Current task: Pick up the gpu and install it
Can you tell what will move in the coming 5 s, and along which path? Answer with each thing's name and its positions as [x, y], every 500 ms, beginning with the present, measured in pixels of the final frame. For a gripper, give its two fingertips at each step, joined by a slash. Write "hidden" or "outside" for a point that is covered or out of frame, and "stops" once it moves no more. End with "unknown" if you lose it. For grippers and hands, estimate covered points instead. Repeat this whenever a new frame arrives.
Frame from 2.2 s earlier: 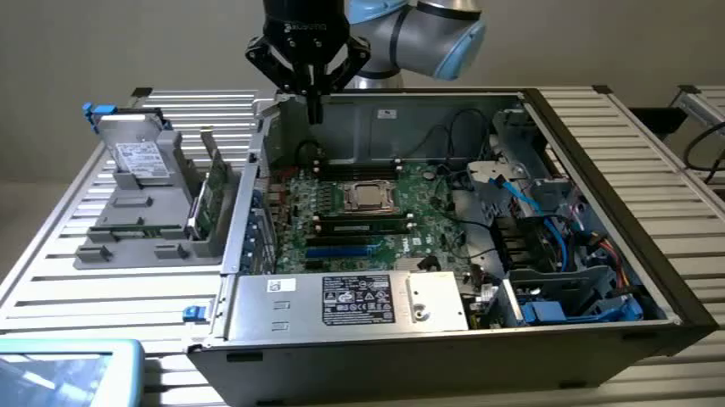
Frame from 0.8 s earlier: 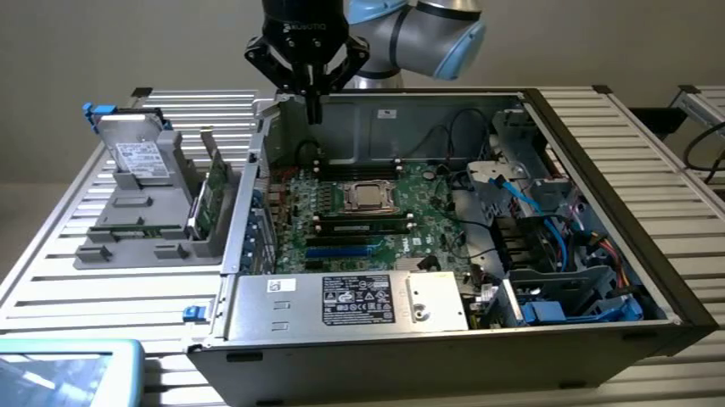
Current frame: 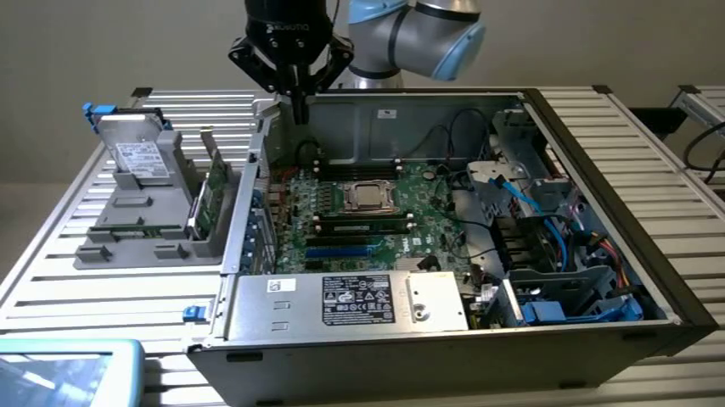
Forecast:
gripper: [301, 118]/[300, 118] [287, 118]/[285, 118] [268, 119]/[266, 119] [250, 120]/[248, 120] [231, 121]/[229, 121] [212, 122]/[211, 122] [195, 124]/[193, 124] [179, 126]/[178, 126] [168, 130]/[166, 130] [162, 133]/[161, 133] [162, 133]/[161, 133]

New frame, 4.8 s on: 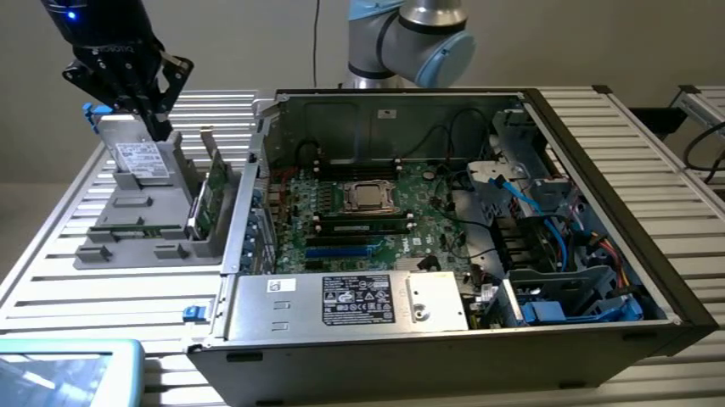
gripper: [162, 133]/[161, 133] [162, 133]/[161, 133] [162, 133]/[161, 133] [166, 134]/[157, 134] [174, 133]/[149, 133] [180, 134]/[148, 134] [180, 137]/[148, 138] [181, 141]/[149, 141] [183, 143]/[152, 143] [185, 147]/[155, 147] [188, 150]/[158, 150]

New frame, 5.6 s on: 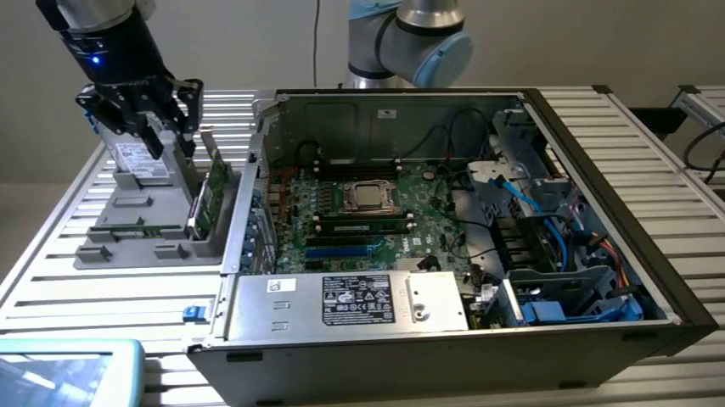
gripper: [189, 150]/[159, 151] [193, 150]/[164, 151] [195, 155]/[166, 156] [197, 160]/[168, 161] [198, 166]/[170, 167] [199, 174]/[170, 175] [200, 179]/[173, 180] [205, 183]/[177, 184] [208, 187]/[181, 188] [211, 190]/[184, 191] [213, 193]/[187, 193]

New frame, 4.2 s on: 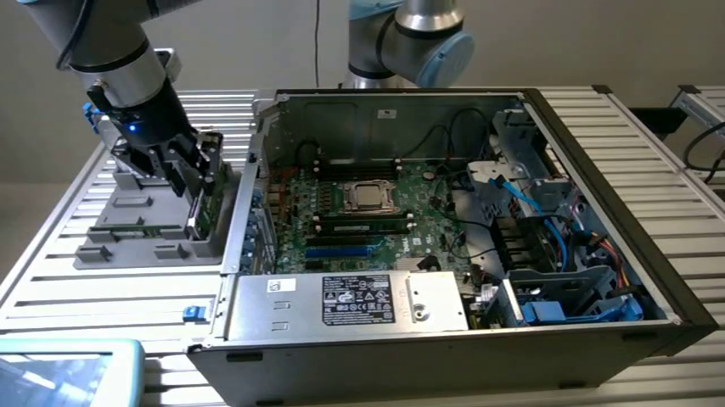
gripper: [209, 188]/[182, 189] [212, 191]/[185, 192] [214, 193]/[188, 194] [216, 195]/[191, 196] stops

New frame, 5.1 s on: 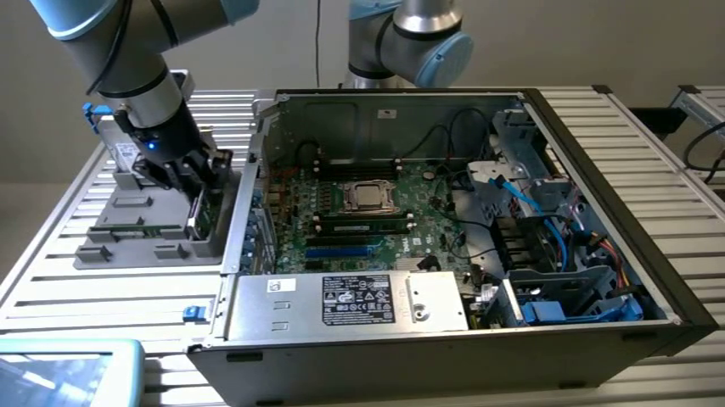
green graphics card: [208, 191] [208, 191] [206, 190] [205, 188] [203, 182] [198, 173] [193, 162] [189, 150] [185, 138] [183, 127] [184, 118]
gripper: [216, 199]/[196, 199] [212, 199]/[200, 199] [212, 199]/[200, 199] [210, 194]/[197, 194] [208, 188]/[196, 188] [204, 178]/[192, 178] [200, 166]/[187, 166] [195, 154]/[181, 154] [190, 142]/[176, 142] [189, 130]/[175, 130] [191, 116]/[176, 117]

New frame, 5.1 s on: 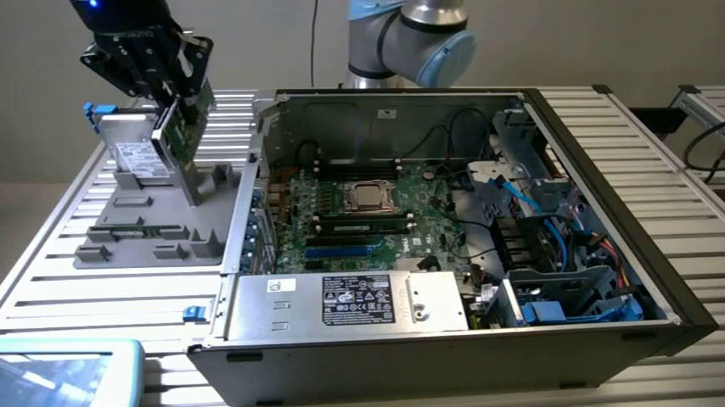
green graphics card: [185, 116] [190, 103] [199, 99] [213, 99] [229, 99] [252, 102] [270, 104] [287, 108] [303, 112] [321, 117] [338, 120]
gripper: [192, 114]/[176, 114] [198, 100]/[182, 100] [207, 97]/[190, 97] [224, 97]/[207, 97] [243, 97]/[226, 97] [263, 98]/[246, 98] [281, 100]/[264, 100] [299, 103]/[282, 102] [314, 107]/[297, 106] [331, 110]/[314, 110] [352, 113]/[334, 113]

